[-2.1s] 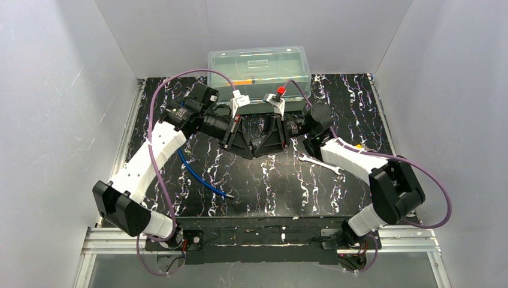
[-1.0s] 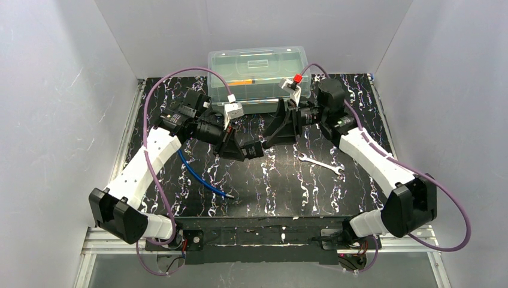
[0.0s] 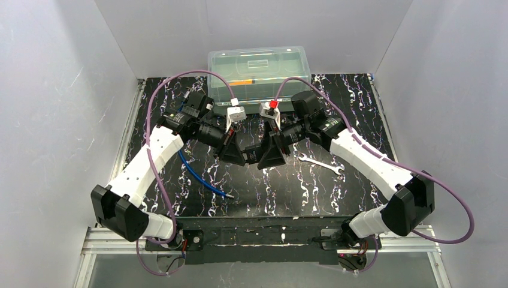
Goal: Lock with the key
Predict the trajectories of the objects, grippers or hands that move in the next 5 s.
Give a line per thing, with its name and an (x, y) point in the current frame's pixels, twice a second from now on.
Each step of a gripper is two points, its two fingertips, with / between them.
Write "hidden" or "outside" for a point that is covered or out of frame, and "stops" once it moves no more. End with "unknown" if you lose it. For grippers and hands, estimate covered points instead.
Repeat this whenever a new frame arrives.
black padlock: (250, 154) (245, 138) (238, 104) (233, 91) (222, 100) (220, 103) (220, 103) (222, 115) (222, 118) stops
robot's left gripper: (246, 164)/(246, 164) (245, 152)/(245, 156) (217, 111)/(226, 107) (220, 109)/(225, 92) (222, 115)/(224, 95) (223, 114)/(224, 96) (224, 113)/(224, 102) (223, 119)/(225, 109) (221, 125)/(225, 116) stops
robot's right gripper: (257, 167)/(255, 156) (252, 156)/(252, 151) (246, 104)/(250, 99) (232, 98)/(238, 95) (223, 108)/(229, 104) (221, 111)/(228, 106) (220, 111)/(227, 107) (222, 119)/(237, 106) (235, 130)/(243, 121) (231, 133)/(236, 127) (231, 132)/(235, 128)

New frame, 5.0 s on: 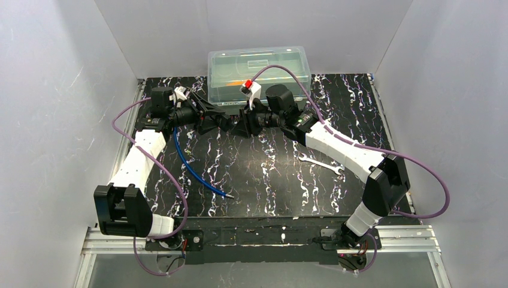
black padlock: (222, 121) (222, 122) (221, 123) (207, 116) (191, 122) (192, 143) (197, 149) (200, 145) stops
small black-headed key: (236, 124) (236, 125) (235, 126) (231, 133) (227, 136) (223, 138) (219, 142) stops
robot's left gripper: (221, 125)/(225, 116) (221, 126)/(225, 117) (221, 128)/(225, 119) (214, 125)/(218, 116) (190, 119)/(195, 111) (187, 144)/(196, 141) (197, 147)/(206, 146) (197, 144)/(207, 144) (197, 141)/(207, 140) (194, 145)/(211, 145) (191, 133)/(210, 132)
robot's right gripper: (231, 132)/(235, 128) (231, 132)/(234, 129) (232, 130)/(233, 130) (231, 133)/(231, 133) (232, 140)/(232, 139) (226, 140)/(227, 140) (216, 142)/(217, 142) (215, 143)/(215, 143) (216, 146)/(217, 146) stops

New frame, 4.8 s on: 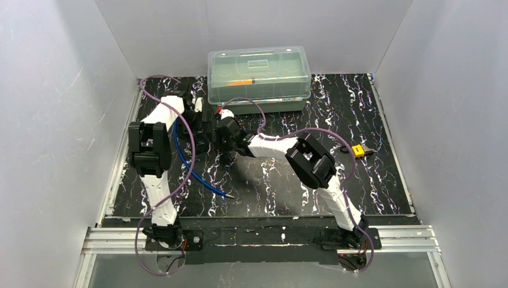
yellow padlock: (356, 150) (356, 150) hidden (356, 150) (356, 150) (356, 150) (356, 150) (357, 151) (342, 132) (298, 140) (290, 156)
robot's left gripper: (194, 142)/(212, 142) (179, 126)/(198, 124) (172, 113)/(193, 113) (180, 116)/(199, 119) (184, 126)/(202, 130) (191, 128)/(206, 132) (192, 127)/(207, 132) (192, 128)/(207, 131) (193, 127)/(208, 133) (220, 127)/(227, 154) (267, 144)/(262, 161)
robot's right gripper: (216, 145)/(217, 145) (211, 150)/(218, 148) (221, 132)/(238, 123) (313, 120)/(332, 117) (353, 145)/(372, 144) (354, 147)/(367, 142) (351, 153)/(364, 147) (356, 152)/(362, 149) (344, 134)/(352, 131) (293, 140)/(300, 136) (283, 157)/(290, 154)

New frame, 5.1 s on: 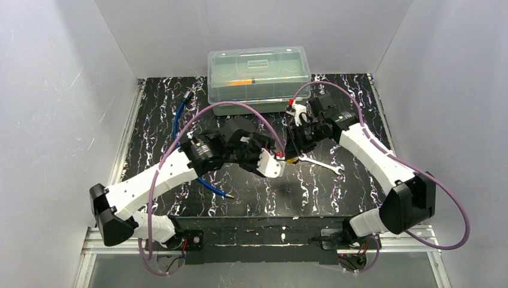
yellow padlock: (290, 158) (291, 161) (291, 160) (287, 156) (264, 135) (259, 135) (259, 134) (259, 131) stops
robot's left gripper: (270, 146)/(265, 160) (279, 155)/(275, 161) (280, 156)/(279, 157) (275, 158)/(275, 158) (259, 138)/(259, 138) (252, 140)/(252, 140) (252, 142)/(253, 142) (252, 138)/(252, 138) (250, 137)/(250, 137) (244, 130)/(244, 135) (238, 132)/(239, 136)
robot's right gripper: (283, 157)/(290, 155) (284, 159)/(291, 156) (283, 158)/(290, 156) (279, 156)/(293, 149) (290, 130)/(301, 117) (283, 128)/(284, 112) (271, 143)/(267, 127) (259, 145)/(256, 135) (255, 138)/(253, 133) stops

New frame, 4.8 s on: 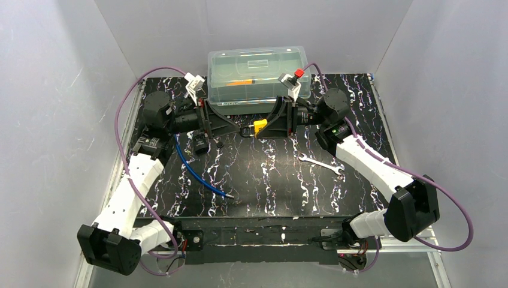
yellow padlock: (257, 127) (257, 128) (256, 129) (257, 130) (258, 133) (258, 136) (257, 139) (258, 144) (257, 144) (249, 133) (246, 136)
black keys on ring: hidden hidden hidden hidden hidden hidden hidden hidden (273, 150) (263, 137) (261, 141)
robot's left gripper: (238, 129)/(239, 134) (242, 137)/(243, 140) (245, 140)/(245, 140) (246, 140)/(246, 140) (248, 142)/(248, 142) (247, 146)/(247, 146) (249, 147)/(249, 147) (256, 151)/(256, 151) (252, 149)/(253, 150) (239, 134)/(239, 134) (238, 142)/(239, 142)
robot's right gripper: (257, 134)/(255, 131) (256, 135)/(254, 132) (255, 137)/(253, 133) (255, 137)/(253, 134) (256, 142)/(253, 139) (256, 147)/(253, 145) (255, 149)/(252, 146) (253, 153)/(250, 151) (250, 152)/(247, 150) (263, 136)/(261, 129) (270, 127)/(268, 119)

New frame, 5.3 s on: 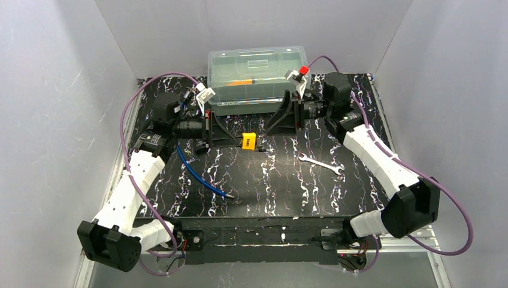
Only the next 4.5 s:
yellow padlock: (247, 141) (249, 143) (250, 144) (250, 141) (247, 138) (246, 141) (245, 141) (226, 122) (216, 116) (214, 121)
robot's left gripper: (239, 146)/(239, 146) (240, 147)/(240, 147) (242, 150)/(242, 150) (242, 139)/(242, 140) (241, 138)/(241, 138) (239, 140)/(239, 141) (239, 140)/(239, 140) (218, 120)/(218, 120) (211, 117)/(211, 117) (209, 121)/(209, 121)
robot's right gripper: (267, 132)/(265, 125) (260, 144)/(258, 136) (253, 158)/(250, 151) (250, 151)/(249, 146) (250, 146)/(249, 139) (257, 139)/(256, 133) (254, 145)/(254, 144) (260, 146)/(260, 146) (256, 139)/(256, 139) (257, 149)/(257, 149)

